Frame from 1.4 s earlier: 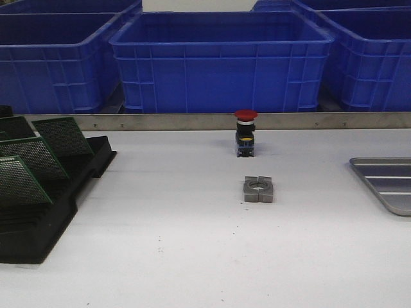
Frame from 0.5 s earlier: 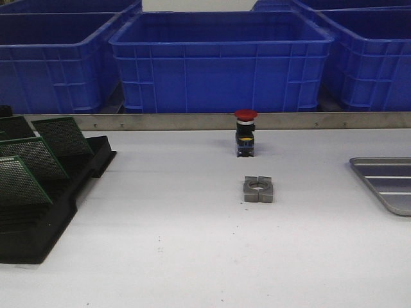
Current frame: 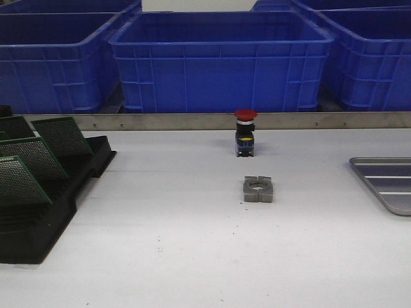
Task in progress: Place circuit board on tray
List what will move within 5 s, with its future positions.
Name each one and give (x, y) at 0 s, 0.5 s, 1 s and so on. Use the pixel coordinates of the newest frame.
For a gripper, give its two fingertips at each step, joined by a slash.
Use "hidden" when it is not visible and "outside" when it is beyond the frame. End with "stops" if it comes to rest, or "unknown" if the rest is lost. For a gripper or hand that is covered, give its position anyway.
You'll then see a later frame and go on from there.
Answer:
green circuit board: hidden hidden hidden hidden (2, 148) (41, 140) (133, 144) (170, 144) stops
robot's left gripper: outside outside outside outside outside (15, 92)/(14, 92) (168, 121)/(168, 121) (172, 129)/(172, 129) (172, 129)/(172, 129) (172, 129)/(172, 129) (175, 124)/(175, 124)
robot's right gripper: outside outside outside outside outside outside outside outside outside (353, 109)/(368, 113) (230, 132)/(244, 123)

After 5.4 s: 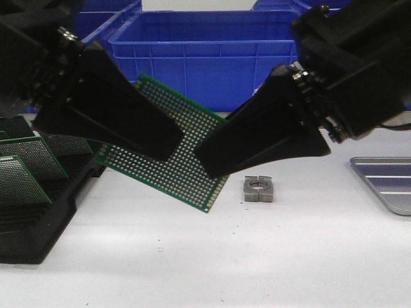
green circuit board: (170, 143) (179, 152) (266, 135) (392, 119) (408, 145) (408, 169) (407, 179) stops
green circuit board: (15, 182) (15, 182) (15, 182) (15, 182) (15, 182) (15, 182) (15, 182) (15, 183) (13, 178) (107, 76) (174, 65)
robot's left gripper: (174, 125)/(175, 125) (174, 111)/(187, 118) (165, 102)/(183, 110) (165, 100)/(185, 107) (166, 99)/(186, 105) (133, 75)/(146, 89) (35, 105)/(25, 140) (18, 155)/(5, 184) (7, 162)/(7, 163) (105, 48)/(105, 48) (201, 25)/(201, 25)
robot's right gripper: (211, 139)/(214, 138) (212, 143)/(212, 143) (267, 144)/(268, 144) outside outside outside outside outside outside (366, 80)/(389, 99) (281, 117)/(286, 112)

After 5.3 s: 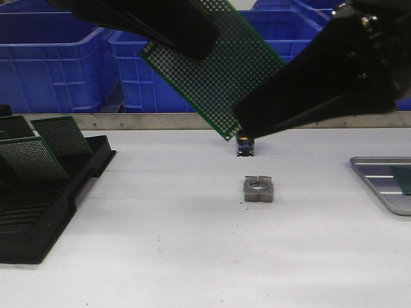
green circuit board: (214, 59) (211, 61) (275, 158) (358, 163) (406, 171) (404, 186) (405, 192) stops
robot's left gripper: (211, 26)/(211, 26) (211, 25)/(211, 24) (208, 26)/(214, 22) (208, 26)/(215, 22) (208, 25)/(215, 22) (209, 25)/(213, 22) (210, 16)/(210, 16) outside outside outside outside
robot's right gripper: (251, 98)/(259, 99) (251, 90)/(251, 91) (308, 174)/(309, 174) (383, 154)/(384, 154) outside (406, 159)/outside outside outside outside outside outside

